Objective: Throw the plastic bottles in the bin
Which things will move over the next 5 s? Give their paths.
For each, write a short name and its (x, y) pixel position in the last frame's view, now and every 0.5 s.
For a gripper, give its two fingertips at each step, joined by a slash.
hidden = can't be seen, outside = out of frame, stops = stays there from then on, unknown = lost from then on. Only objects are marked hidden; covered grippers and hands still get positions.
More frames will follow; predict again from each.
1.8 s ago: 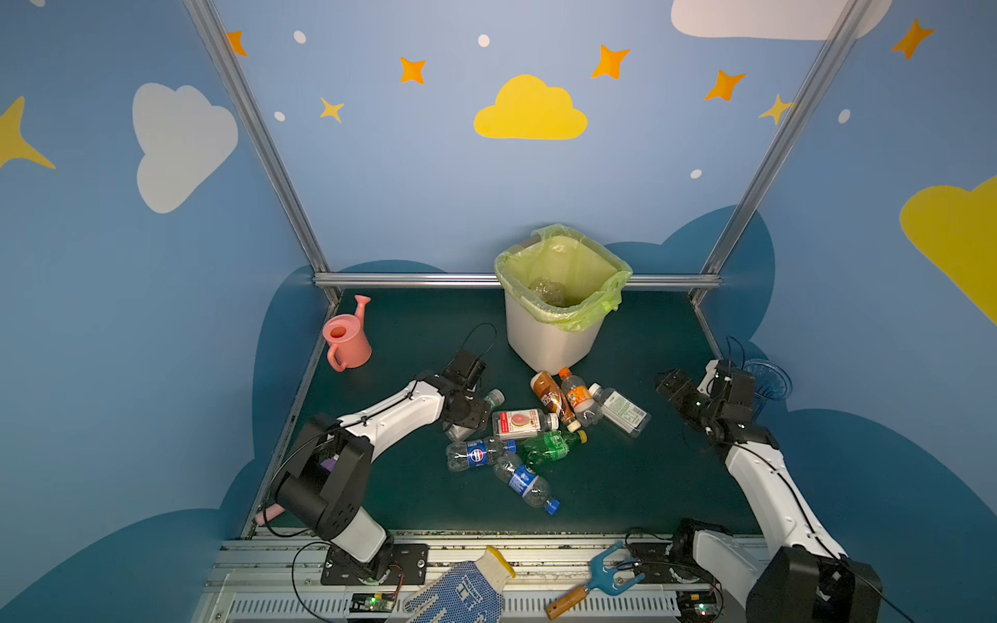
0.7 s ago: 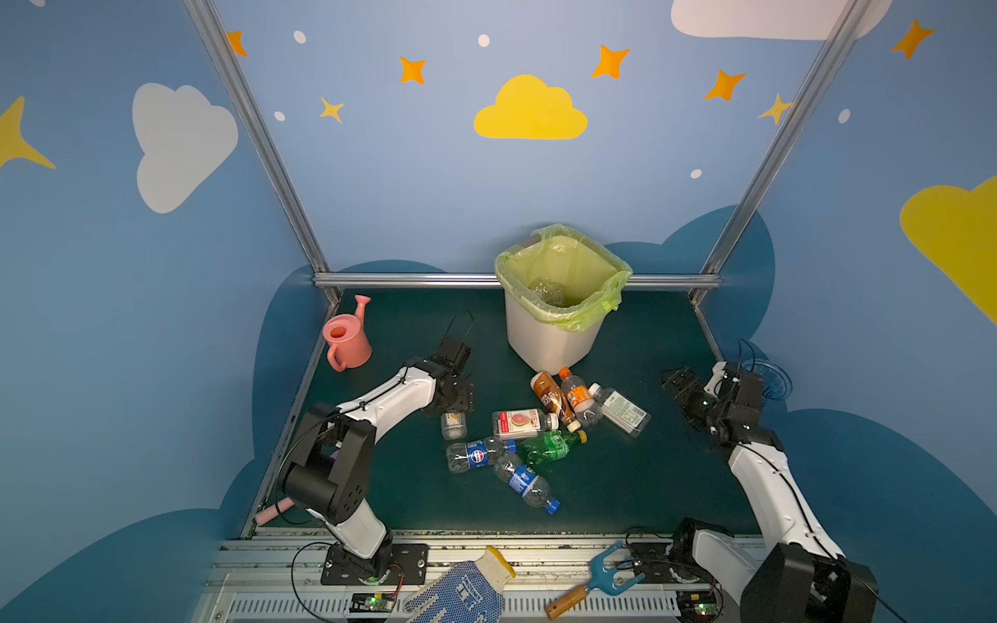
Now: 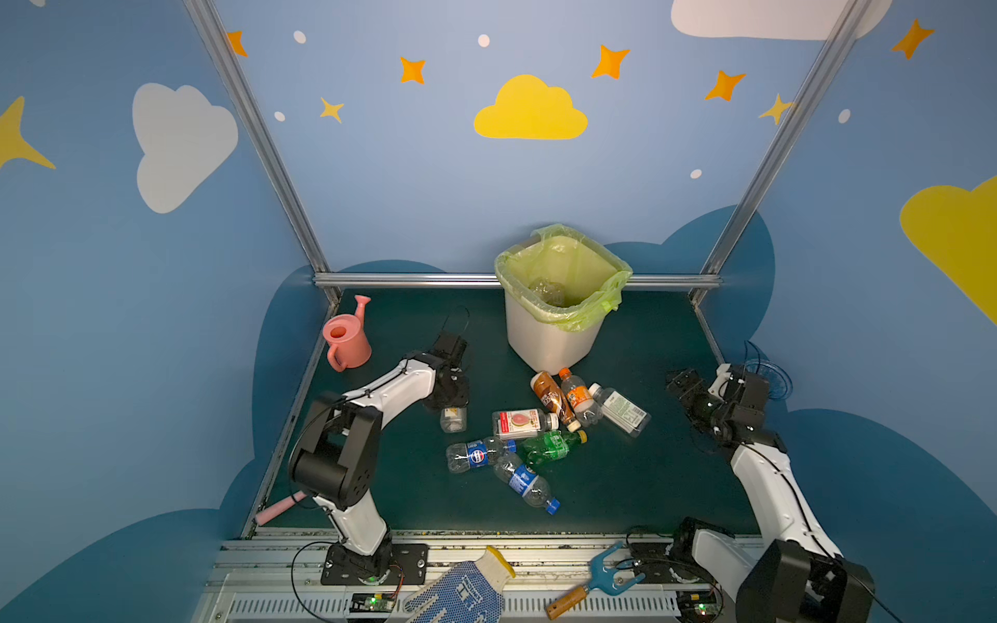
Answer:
clear bottle with green neck band: (453, 405) (465, 248) hidden hidden hidden hidden hidden hidden hidden hidden hidden
clear square bottle with pale label: (620, 410) (620, 410) (620, 410) (620, 410) (620, 410) (619, 409) (620, 401) (622, 391) (621, 386) stops
left gripper: (466, 403)/(439, 403) (479, 250)/(454, 256) (516, 213)/(474, 213) (525, 277)/(488, 259) (489, 372)/(488, 346) (473, 392)/(471, 368) (467, 396)/(464, 372) (459, 402)/(456, 379) (454, 407)/(451, 383) stops
right gripper: (667, 388)/(685, 371) (675, 386)/(694, 369) (678, 389)/(696, 372) (675, 394)/(692, 379) (658, 403)/(674, 388) (641, 418)/(641, 392) (638, 420)/(629, 385) (643, 405)/(630, 371) (645, 393)/(626, 362) (647, 383)/(626, 354) (649, 376)/(626, 348)

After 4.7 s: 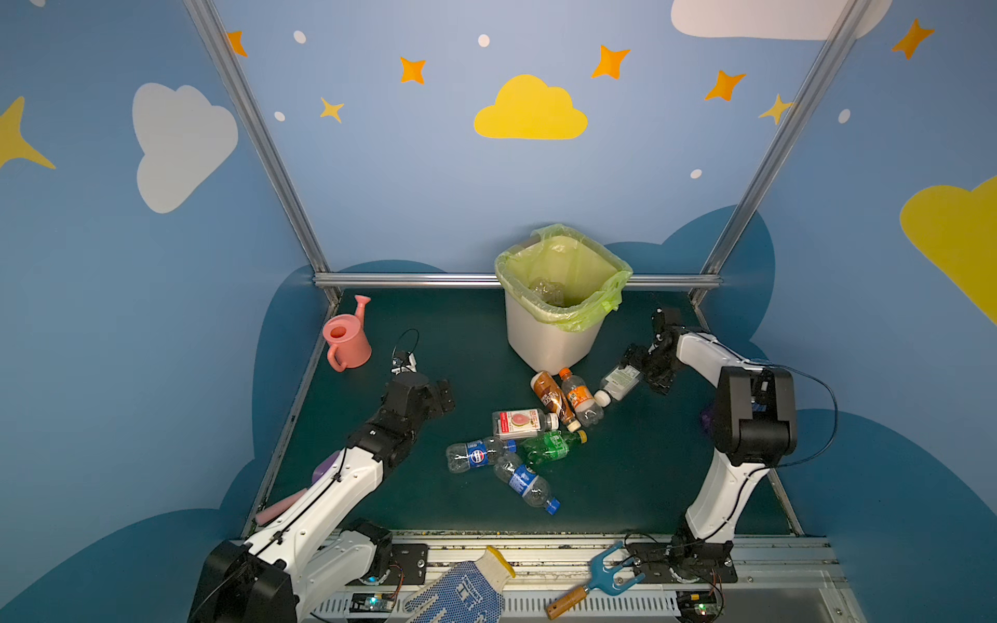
clear square bottle with pale label: (620, 382) (621, 382) (620, 383) (636, 367) (688, 303) (622, 253) (562, 276) (553, 294) stops
right gripper: (648, 378)/(626, 350) (649, 376)/(626, 348) (640, 382)/(617, 356) (649, 369)/(632, 349) (697, 312)/(686, 285) (632, 255)/(620, 229) (646, 254)/(634, 212) (624, 350)/(620, 317) (543, 462)/(541, 436) (511, 495)/(512, 464) (509, 503)/(528, 477)

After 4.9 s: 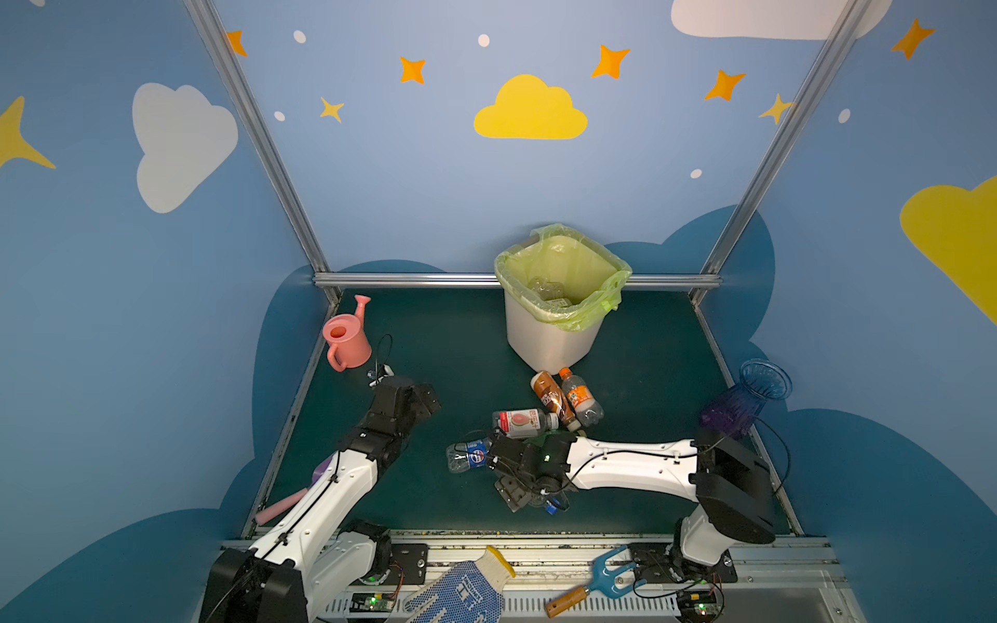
blue-label water bottle: (527, 483) (525, 484) (529, 445) (579, 324) (584, 249) (567, 291) stops
blue-label water bottle: (478, 453) (477, 452) (477, 451) (477, 450) (477, 450) (477, 450) (477, 450) (477, 451) (478, 455) (484, 438) (472, 350)
left gripper: (438, 408)/(428, 388) (437, 410)/(427, 389) (436, 411)/(427, 389) (438, 412)/(429, 390) (445, 417)/(438, 395) (461, 428)/(460, 400) (478, 451)/(471, 425) (491, 470)/(479, 445) (489, 471)/(476, 448) (490, 453)/(475, 433) (485, 363)/(460, 354)
right gripper: (509, 505)/(527, 477) (509, 500)/(530, 479) (519, 463)/(540, 443) (568, 345)/(593, 330) (576, 259)/(585, 242) (642, 254)/(634, 199) (658, 314)/(663, 277) (672, 365)/(687, 342) (677, 370)/(694, 348) stops

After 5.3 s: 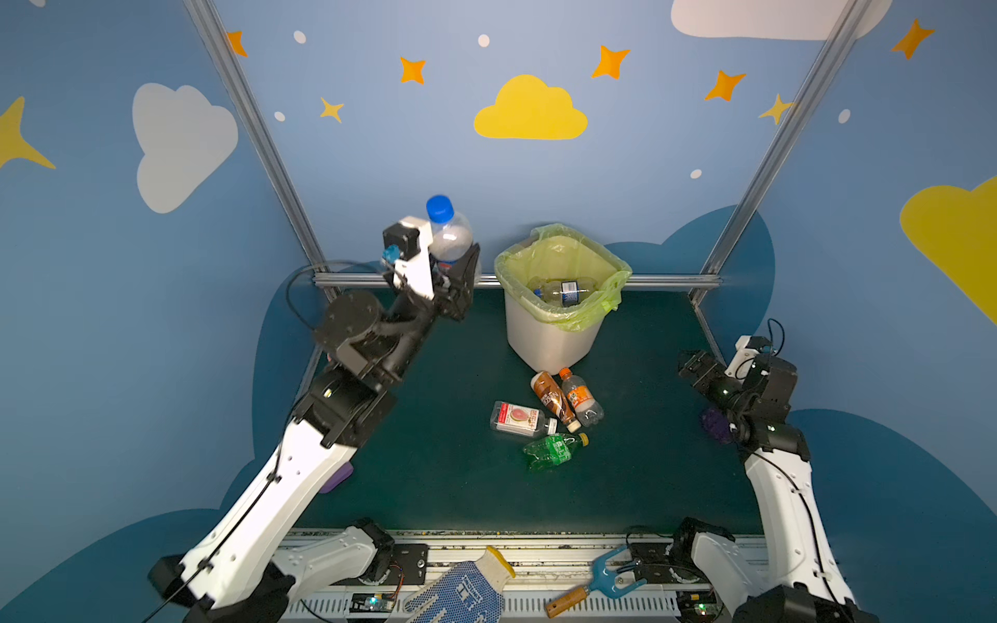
blue-label water bottle: (449, 238) (573, 291) (560, 293) stops
clear bottle with orange label and cap: (580, 397) (580, 397) (580, 397) (580, 397) (580, 397) (589, 401) (612, 408) (619, 408) (606, 368) (583, 300) (539, 279)
left gripper: (475, 248)/(436, 254) (573, 280)/(583, 252) (540, 315)/(550, 279) (495, 363)/(495, 334) (470, 394)/(469, 369) (464, 399)/(461, 374) (461, 401)/(460, 375) (461, 403)/(458, 377) (461, 407)/(457, 382) (461, 409)/(458, 385) (472, 419)/(468, 394)
right gripper: (678, 374)/(695, 352) (671, 378)/(689, 357) (641, 386)/(654, 365) (600, 396)/(607, 376) (580, 399)/(583, 378) (580, 402)/(598, 392) (601, 407)/(624, 401) (606, 407)/(632, 403) (599, 370)/(614, 362) (580, 310)/(583, 294) (583, 301)/(580, 278)

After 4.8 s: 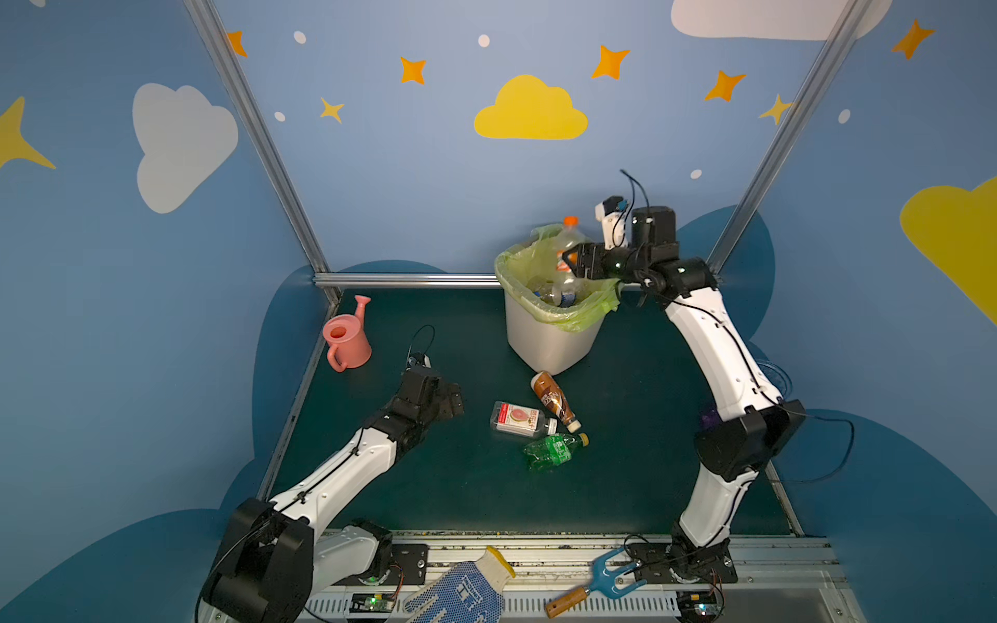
clear bottle with orange label and cap: (569, 260) (542, 276) stops
green bottle with yellow cap: (553, 450) (553, 450) (554, 451) (557, 454) (559, 458) (561, 459) (572, 430) (520, 283) (575, 265) (586, 269) (572, 279)
left gripper: (461, 411)/(458, 386) (501, 438)/(495, 414) (542, 464)/(532, 442) (555, 471)/(541, 447) (567, 478)/(550, 452) (567, 474)/(553, 452) (572, 446)/(560, 427) (534, 305)/(505, 296) (569, 286)/(569, 262) (566, 286)/(581, 245) (525, 335)/(534, 297)
right gripper: (569, 274)/(564, 252) (611, 322)/(614, 297) (650, 354)/(661, 328) (658, 370)/(672, 346) (665, 385)/(682, 363) (667, 386)/(684, 364) (669, 387)/(686, 365) (668, 388)/(685, 366) (667, 388)/(684, 366) (666, 389)/(683, 367) (645, 394)/(657, 372)

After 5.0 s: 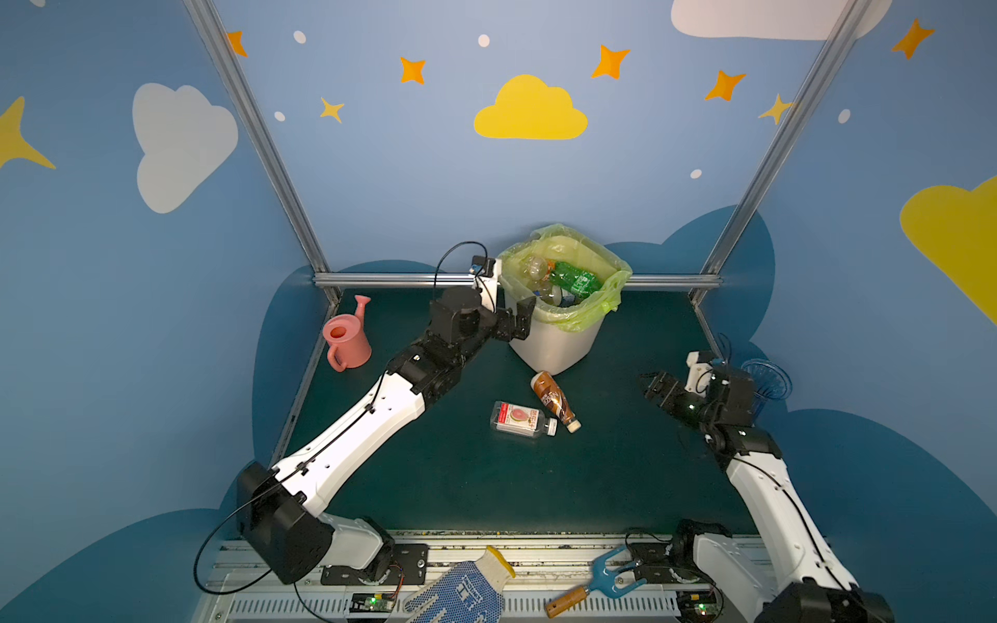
brown coffee bottle: (555, 400) (555, 400) (555, 400) (561, 404) (586, 413) (601, 412) (610, 395) (731, 259) (576, 269) (548, 290) (548, 290)
left gripper: (525, 335)/(534, 297) (484, 385)/(483, 360) (466, 400)/(463, 375) (457, 406)/(453, 381) (456, 408)/(453, 383) (458, 408)/(454, 383) (459, 408)/(455, 383) (461, 409)/(456, 386) (466, 412)/(460, 389) (467, 413)/(461, 389) (461, 413)/(452, 389)
right gripper: (645, 394)/(657, 372) (580, 410)/(584, 386) (557, 410)/(564, 389) (556, 411)/(568, 397) (576, 413)/(596, 407) (589, 406)/(612, 404) (600, 387)/(620, 384) (712, 255)/(738, 275) (605, 273)/(606, 257) (662, 282)/(651, 231) (569, 404)/(563, 377)

